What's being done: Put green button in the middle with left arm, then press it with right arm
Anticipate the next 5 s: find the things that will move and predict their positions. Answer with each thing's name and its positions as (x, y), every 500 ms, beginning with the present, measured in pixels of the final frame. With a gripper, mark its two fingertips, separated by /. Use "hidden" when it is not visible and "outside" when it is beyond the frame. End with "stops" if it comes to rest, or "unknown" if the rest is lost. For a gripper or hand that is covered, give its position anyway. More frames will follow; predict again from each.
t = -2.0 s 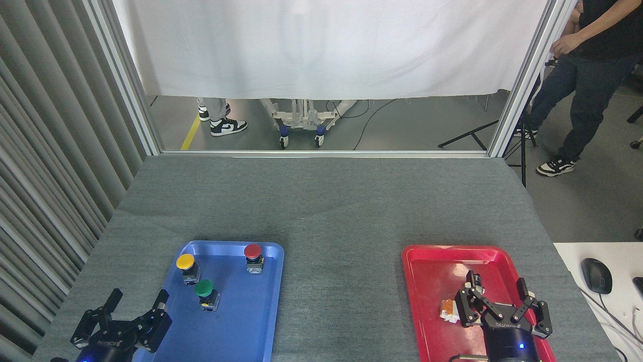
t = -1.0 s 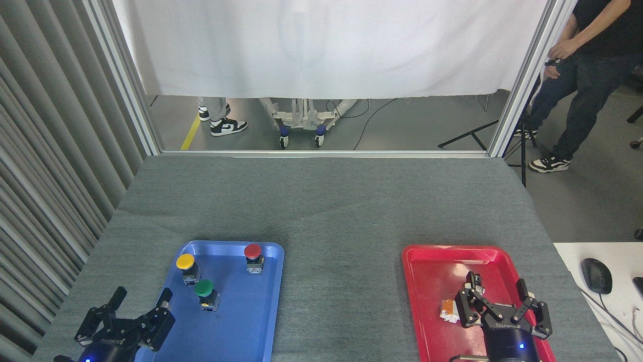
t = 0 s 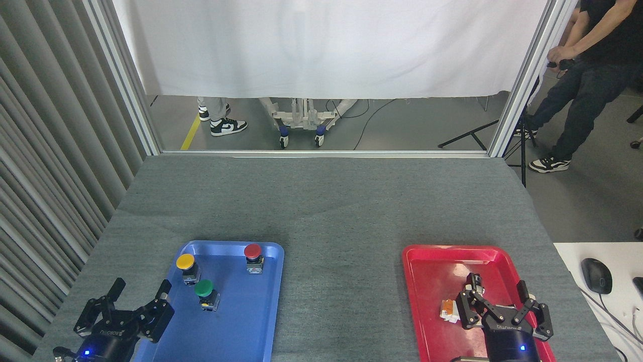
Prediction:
green push button: (207, 295) (207, 295) (207, 295) (207, 295) (208, 294) (233, 291) (321, 295) (334, 299) stops
robot's left gripper: (122, 277)/(164, 278) (149, 288)/(191, 291) (157, 296)/(198, 299) (187, 296)/(227, 298) (197, 288)/(215, 288) (231, 275)/(231, 275) (331, 288)/(331, 288) (325, 287)/(353, 307) (322, 282)/(355, 305) (244, 287)/(284, 302) (240, 283)/(280, 298)
robot's right gripper: (520, 283)/(473, 276) (526, 286)/(479, 279) (497, 286)/(452, 282) (491, 286)/(446, 282) (490, 286)/(445, 282) (490, 286)/(445, 282) (489, 287)/(444, 283) (489, 287)/(444, 283) (489, 289)/(445, 285) (473, 285)/(433, 284) (398, 274)/(389, 275)

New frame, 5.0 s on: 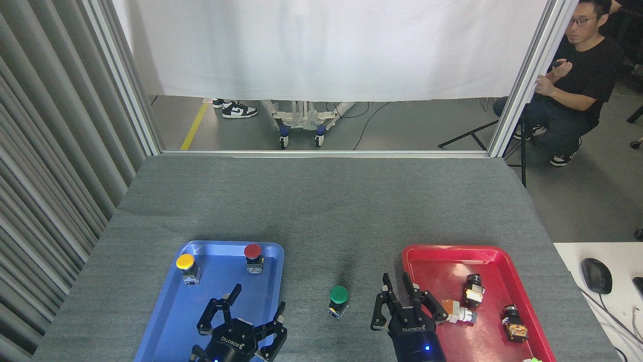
robot's left gripper: (240, 283)/(280, 298) (240, 281)/(280, 296) (240, 282)/(280, 297) (238, 285)/(278, 300) (223, 283)/(264, 294) (225, 282)/(266, 293) (242, 282)/(283, 294) (296, 291)/(333, 307) (316, 293)/(352, 311) (316, 292)/(350, 309) (333, 293)/(338, 296)
robot's right gripper: (400, 274)/(390, 275) (347, 271)/(341, 272) (340, 287)/(334, 289) (341, 284)/(335, 285) (388, 268)/(354, 271) (481, 285)/(434, 283) (502, 291)/(454, 289) stops

